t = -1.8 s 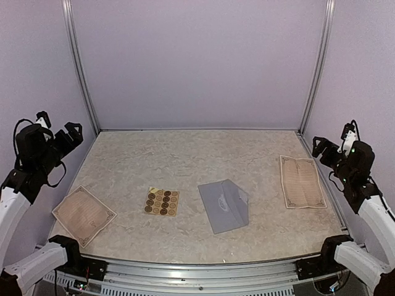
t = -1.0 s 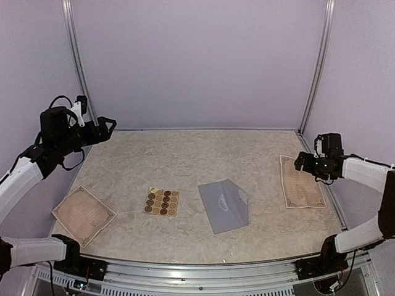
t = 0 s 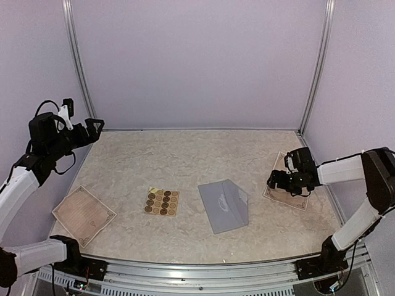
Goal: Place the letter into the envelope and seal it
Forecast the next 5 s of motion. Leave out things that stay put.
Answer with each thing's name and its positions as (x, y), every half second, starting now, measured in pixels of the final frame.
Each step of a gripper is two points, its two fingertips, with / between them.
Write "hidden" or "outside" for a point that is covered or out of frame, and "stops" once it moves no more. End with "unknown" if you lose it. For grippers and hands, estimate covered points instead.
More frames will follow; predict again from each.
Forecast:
beige letter sheet: (290, 181) (271, 186) (270, 186) (270, 186) (270, 186) (266, 187) (279, 160) (260, 147) (204, 149) (193, 138) (192, 136)
robot's left gripper: (84, 128)/(103, 122) (84, 129)/(103, 123) (85, 130)/(103, 124) (85, 130)/(104, 124) (86, 131)/(104, 125) (87, 132)/(105, 126) (92, 132)/(111, 127) (133, 132)/(149, 132) (155, 141)/(164, 143) (163, 141)/(165, 147) (170, 147)/(171, 155)
robot's right gripper: (267, 183)/(286, 188) (245, 188)/(264, 192) (276, 161)/(293, 170) (286, 171)/(297, 178) (283, 173)/(292, 178) (283, 175)/(283, 175) (294, 145)/(294, 145) (268, 134)/(268, 134) (214, 131)/(214, 131) (216, 115)/(216, 115) (219, 115)/(219, 115)

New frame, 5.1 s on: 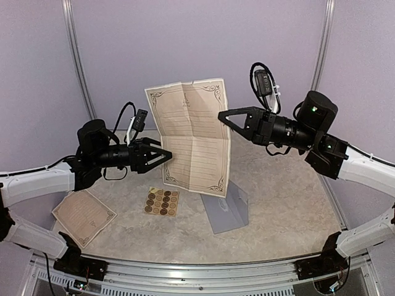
beige letter sheet: (191, 136) (191, 139) (189, 152) (187, 155) (183, 164) (179, 175) (176, 181) (174, 186) (176, 184) (203, 170) (207, 175)
robot's left gripper: (171, 148)/(171, 155) (171, 153)/(170, 154) (168, 150)/(168, 150) (163, 145)/(163, 145) (164, 151)/(164, 151) (166, 160)/(166, 161) (167, 168)/(166, 168) (166, 170)/(166, 170) (166, 165)/(165, 166) (138, 121)/(143, 129) (165, 144)/(168, 154)
robot's right gripper: (219, 115)/(219, 115) (220, 118)/(220, 118) (222, 130)/(222, 125) (225, 174)/(227, 162) (235, 168)/(243, 156) (219, 175)/(224, 164) (202, 182)/(204, 172) (197, 182)/(194, 175) (202, 177)/(202, 177) (219, 166)/(219, 166) (218, 171)/(218, 170)

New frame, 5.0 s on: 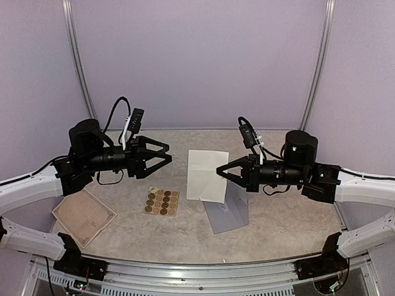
beige letter sheet: (207, 176) (198, 176) (193, 177) (193, 177) (192, 176) (207, 179) (228, 184) (246, 189) (244, 198) (244, 200) (242, 202)
robot's left gripper: (168, 147)/(170, 157) (181, 163)/(181, 172) (184, 171)/(184, 171) (184, 170)/(184, 170) (182, 168)/(182, 169) (183, 165)/(183, 167) (166, 169)/(179, 167) (189, 195)/(200, 192) (197, 207)/(207, 204) (203, 209)/(211, 206) (207, 209)/(215, 207)
robot's right gripper: (217, 171)/(217, 171) (208, 171)/(209, 170) (202, 172)/(203, 172) (204, 173)/(214, 163) (196, 180)/(198, 174) (199, 169)/(200, 169) (245, 167)/(246, 167) (249, 185)/(249, 185) (246, 194)/(246, 194) (247, 196)/(247, 196) (244, 200)/(244, 200)

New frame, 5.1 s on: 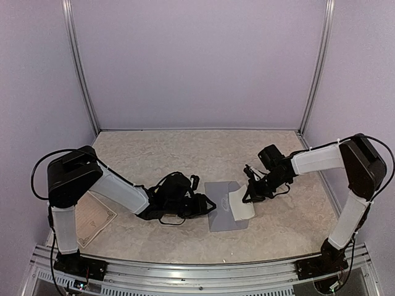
beige letter sheet: (241, 203) (237, 204) (233, 205) (232, 205) (232, 205) (231, 205) (229, 205) (227, 205) stops
robot's right gripper: (243, 201)/(244, 201) (237, 202)/(237, 202) (232, 202)/(235, 202) (235, 189)/(247, 188) (234, 201)/(244, 200) (231, 203)/(240, 202) (227, 204)/(235, 203) (223, 205)/(232, 204) (228, 204)/(239, 203) (227, 212)/(239, 211) (223, 214)/(234, 212)

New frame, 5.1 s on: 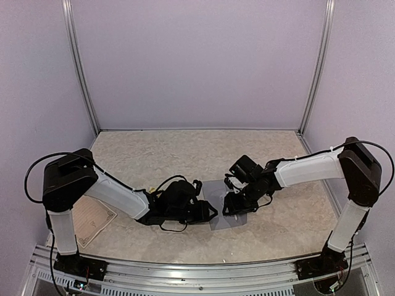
beige letter sheet: (84, 215) (84, 215) (84, 215) (99, 213) (114, 211) (129, 209) (136, 207) (139, 207) stops
sheet of round seal stickers: (162, 202) (162, 202) (162, 202) (163, 202) (164, 202) (165, 202) (182, 202) (189, 202) stops
robot's left gripper: (208, 215)/(217, 213) (178, 188)/(195, 185) (100, 194)/(118, 181) (94, 206)/(111, 192) (104, 205)/(121, 193) (141, 201)/(161, 195) (175, 202)/(196, 199) (139, 183)/(159, 174) (119, 199)/(138, 190) (125, 195)/(142, 187) (128, 200)/(145, 192)
robot's right gripper: (223, 214)/(234, 212) (224, 198)/(238, 197) (226, 201)/(240, 200) (226, 200)/(240, 199) (226, 199)/(240, 197) (225, 198)/(239, 196) (224, 195)/(238, 194) (209, 184)/(223, 182) (172, 196)/(184, 193) (162, 211)/(174, 208) (166, 213)/(178, 211)

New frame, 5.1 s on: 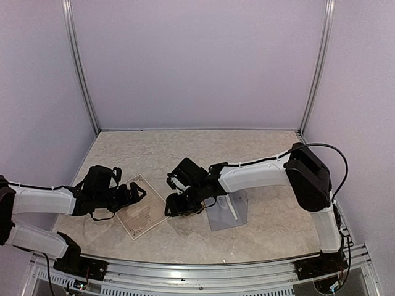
beige letter sheet: (139, 207) (141, 205) (143, 204) (149, 191) (159, 169) (159, 166) (162, 167) (172, 180) stops
robot's left gripper: (128, 201)/(145, 193) (130, 204)/(147, 197) (136, 204)/(153, 197) (135, 205)/(153, 198) (111, 176)/(128, 165) (110, 172)/(124, 161) (140, 164)/(144, 160) (149, 166)/(147, 166) (156, 173)/(156, 174) (157, 175)/(157, 175) (156, 169)/(156, 169)
robot's right gripper: (166, 214)/(178, 212) (165, 213)/(176, 212) (161, 212)/(171, 212) (167, 212)/(167, 212) (179, 173)/(179, 173) (202, 173)/(202, 173) (203, 185)/(203, 185) (201, 187)/(201, 186) (200, 191)/(200, 191) (201, 189)/(209, 179) (205, 187)/(211, 181)

